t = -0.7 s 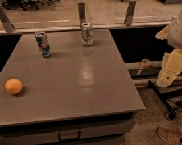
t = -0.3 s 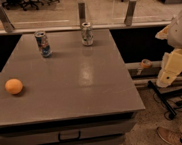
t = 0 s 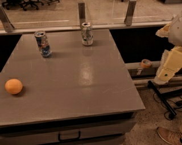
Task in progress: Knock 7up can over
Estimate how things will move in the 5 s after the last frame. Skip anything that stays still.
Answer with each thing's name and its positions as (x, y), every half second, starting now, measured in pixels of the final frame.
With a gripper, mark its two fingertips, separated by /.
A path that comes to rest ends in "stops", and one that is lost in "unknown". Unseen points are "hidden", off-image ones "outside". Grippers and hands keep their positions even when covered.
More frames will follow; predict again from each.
robot gripper: (158, 82)/(157, 34) (141, 63)/(149, 24) (127, 53)/(139, 20) (114, 47)/(129, 19) (102, 42)/(119, 18) (96, 45)/(113, 24) (89, 48)/(106, 27) (85, 47)/(102, 28) (84, 42)/(96, 28) (84, 38)/(91, 29) (86, 38)/(92, 29)

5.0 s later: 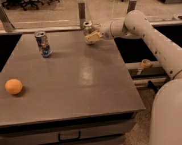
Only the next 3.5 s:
silver and green 7up can: (89, 33) (89, 32) (89, 31) (90, 37) (92, 49) (94, 56) (89, 63) (88, 63)
robot gripper: (86, 38)/(92, 29) (87, 38)/(91, 28) (88, 38)/(90, 28) (90, 44)/(89, 33) (94, 56)/(92, 45) (97, 63)/(94, 52) (99, 68)/(93, 52) (99, 68)/(93, 48)

